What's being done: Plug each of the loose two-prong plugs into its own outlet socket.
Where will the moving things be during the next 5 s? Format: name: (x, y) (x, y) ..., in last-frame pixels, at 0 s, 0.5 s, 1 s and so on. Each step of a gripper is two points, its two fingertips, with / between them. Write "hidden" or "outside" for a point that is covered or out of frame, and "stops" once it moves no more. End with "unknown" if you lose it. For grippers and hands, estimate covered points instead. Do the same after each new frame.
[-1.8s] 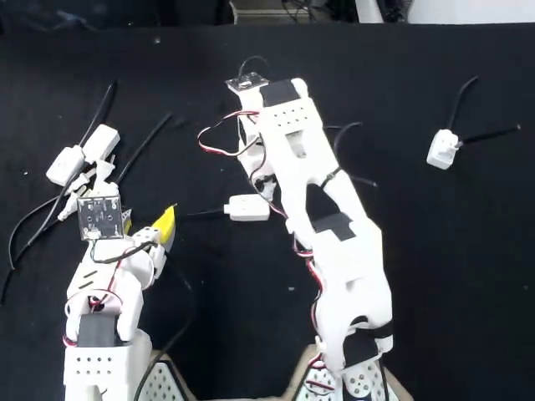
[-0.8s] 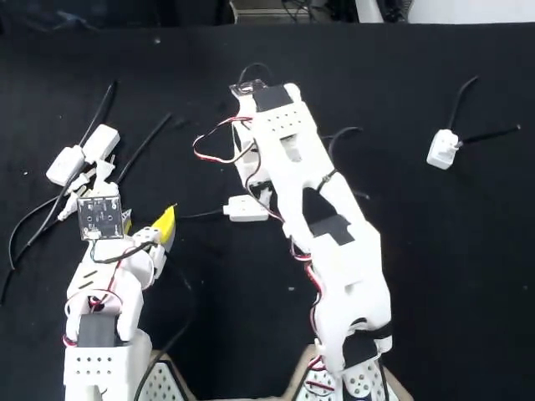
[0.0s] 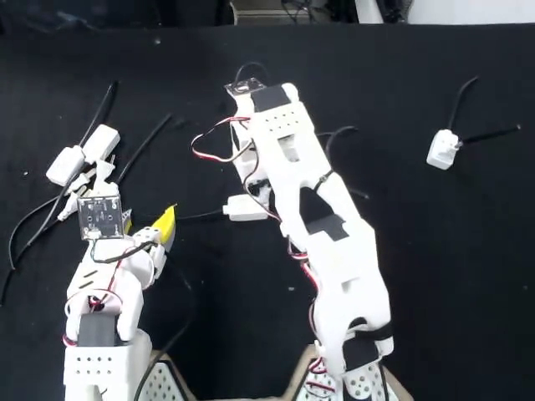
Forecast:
white two-prong plug with black cord: (264, 195) (266, 198) (274, 200) hidden hidden hidden (281, 230) (217, 233) (199, 235) (196, 236) (192, 242)
left gripper: (131, 210)/(175, 206) (131, 210)/(175, 206) (131, 210)/(175, 206) (131, 210)/(175, 206) (131, 210)/(175, 206) (131, 210)/(175, 206) (131, 210)/(175, 206) (133, 210)/(175, 203) (146, 210)/(188, 208) stops
right gripper: (257, 192)/(271, 188) (259, 196)/(273, 192) (281, 204)/(294, 199) (315, 221)/(327, 214) (325, 228)/(336, 221) (324, 231)/(336, 224) (288, 235)/(298, 225) (216, 241)/(225, 230) (198, 244)/(206, 232) (196, 246)/(204, 233) (190, 251)/(198, 239)

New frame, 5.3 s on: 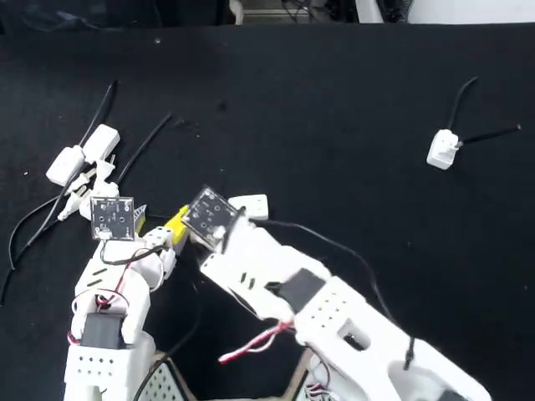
white two-prong plug with black cord: (196, 237) (197, 234) (230, 223) (252, 218) (265, 208) (268, 199) (267, 196) (270, 198) (296, 204) (326, 207) hidden
left gripper: (146, 206)/(188, 205) (145, 204)/(189, 204) (135, 206)/(178, 203) stops
right gripper: (195, 248)/(203, 235) (196, 246)/(205, 233) (227, 235)/(237, 222) (246, 222)/(259, 214) (258, 207)/(271, 202) (261, 196)/(275, 192) (260, 194)/(273, 189) (263, 195)/(277, 191) (290, 201)/(303, 198) (321, 211)/(334, 207) (317, 220)/(330, 213)

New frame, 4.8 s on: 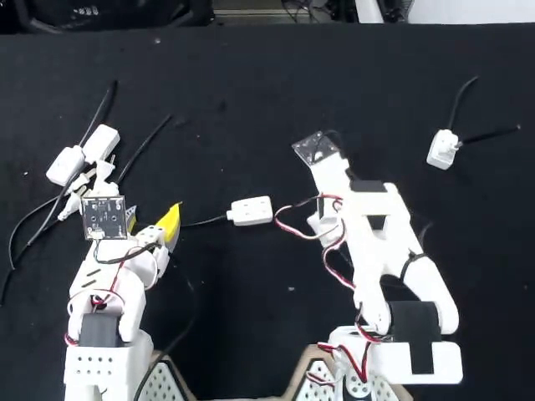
white two-prong plug with black cord: hidden hidden (293, 215) (235, 228) (195, 236) (197, 235) (201, 233) stops
left gripper: (136, 206)/(179, 203) (136, 206)/(179, 203) (136, 206)/(179, 203) (136, 206)/(179, 203) (146, 206)/(188, 206) stops
right gripper: (323, 220)/(335, 214) (309, 220)/(321, 213) (296, 220)/(307, 212) (233, 235)/(243, 224) (192, 246)/(201, 234) (192, 246)/(202, 234) (197, 244)/(208, 232) (199, 241)/(211, 230) (199, 240)/(212, 228) (200, 239)/(213, 228) (197, 242)/(211, 231)

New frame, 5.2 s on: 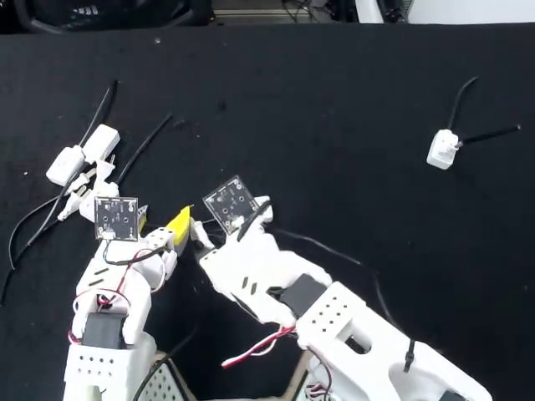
white two-prong plug with black cord: (199, 232) (197, 233) (196, 234) (194, 236) (195, 236) (195, 235) (197, 231) (197, 231) (197, 233) (197, 235) (218, 231)
left gripper: (148, 206)/(190, 206) (145, 204)/(188, 204) (142, 202)/(185, 202) (140, 200)/(183, 200) (144, 201)/(187, 200) (143, 201)/(187, 200) (145, 200)/(187, 200) (145, 200)/(187, 200) (144, 202)/(187, 202) (144, 206)/(187, 206) (136, 206)/(179, 205)
right gripper: (196, 245)/(209, 234) (194, 246)/(208, 235) (193, 247)/(206, 236) (192, 248)/(205, 236) (192, 248)/(205, 236) (191, 247)/(205, 236) (194, 244)/(207, 232) (194, 244)/(207, 232) (194, 245)/(207, 233) (194, 246)/(207, 234) (214, 241)/(227, 230)

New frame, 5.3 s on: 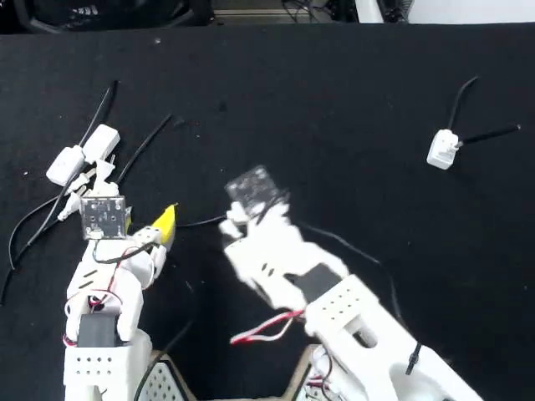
white two-prong plug with black cord: (230, 228) (252, 195) hidden hidden (264, 200) (263, 203) (262, 206) hidden hidden (265, 203) (264, 202)
left gripper: (132, 206)/(175, 205) (130, 207)/(174, 204) (133, 208)/(177, 205) (145, 209)/(188, 210) (151, 210)/(195, 213) stops
right gripper: (227, 239)/(239, 227) (247, 205)/(262, 196) (249, 199)/(262, 192) (254, 198)/(268, 192) (257, 198)/(271, 194) stops

